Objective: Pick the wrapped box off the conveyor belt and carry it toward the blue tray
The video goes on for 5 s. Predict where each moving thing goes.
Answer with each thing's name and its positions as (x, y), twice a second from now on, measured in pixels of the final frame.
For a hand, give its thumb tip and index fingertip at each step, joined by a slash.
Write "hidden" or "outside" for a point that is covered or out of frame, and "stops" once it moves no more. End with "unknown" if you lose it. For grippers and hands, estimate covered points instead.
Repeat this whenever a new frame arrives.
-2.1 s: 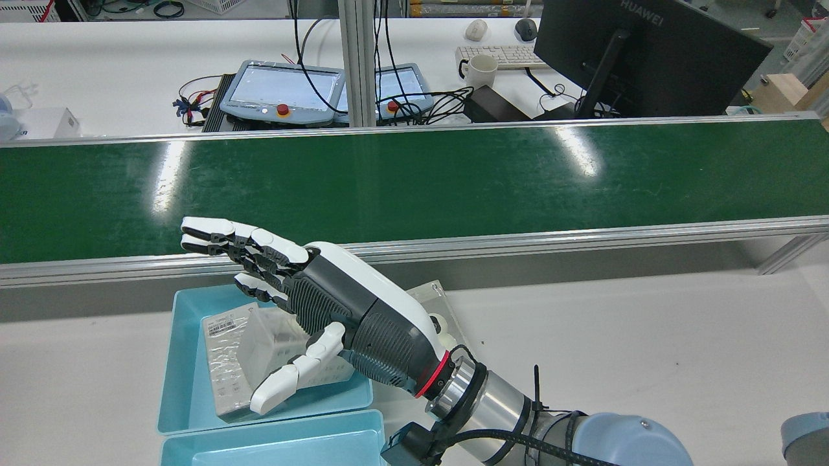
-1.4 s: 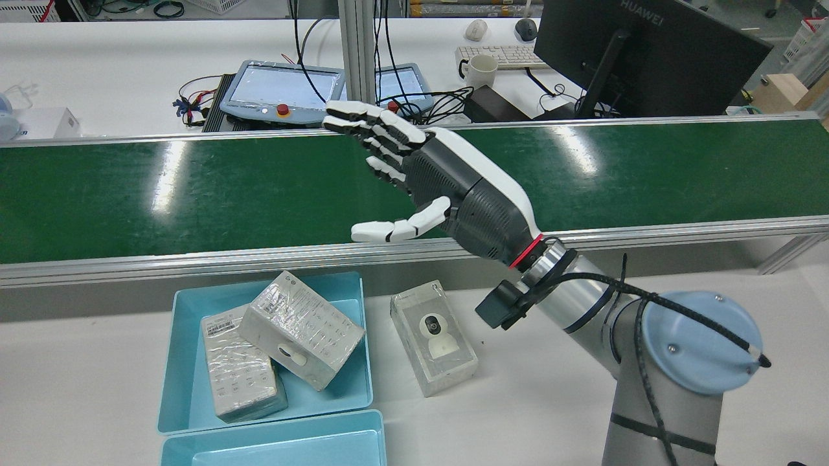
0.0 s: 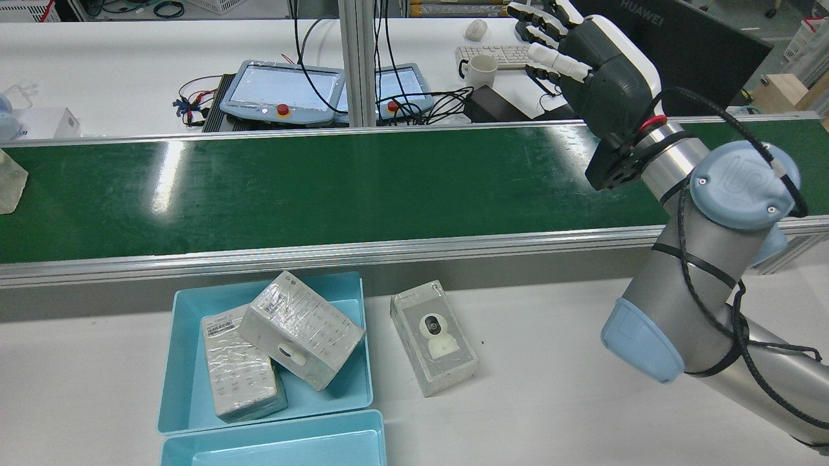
plastic-wrapped white box: (0, 175) (6, 161) (23, 156) (42, 154) (62, 152) (88, 151) (104, 151) (142, 149) (171, 148) (197, 147) (222, 146)
five-fingered robot hand: (527, 50)/(538, 0) (540, 94)/(532, 24) (547, 94)/(532, 35) (526, 87)/(511, 33) (490, 86)/(478, 33) (468, 96)/(455, 40) (470, 92)/(454, 39) (477, 79)/(456, 36) stops

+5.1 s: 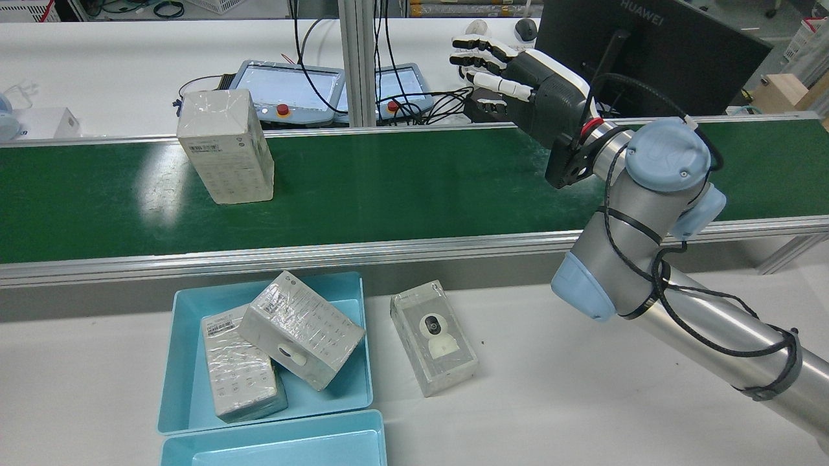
plastic-wrapped white box: (227, 146) (256, 145) (272, 144) (303, 143) (332, 141) (351, 140) (375, 139) (397, 138) (401, 134) (351, 181) (285, 286)
five-fingered robot hand: (474, 79)/(452, 41) (460, 96)/(442, 54) (452, 106)/(439, 53) (435, 122)/(428, 49) (412, 139)/(405, 64) (407, 142)/(399, 71) (403, 140)/(396, 73) (398, 137)/(393, 79) (393, 126)/(387, 75) (349, 172)/(333, 100) (284, 293)/(257, 188)

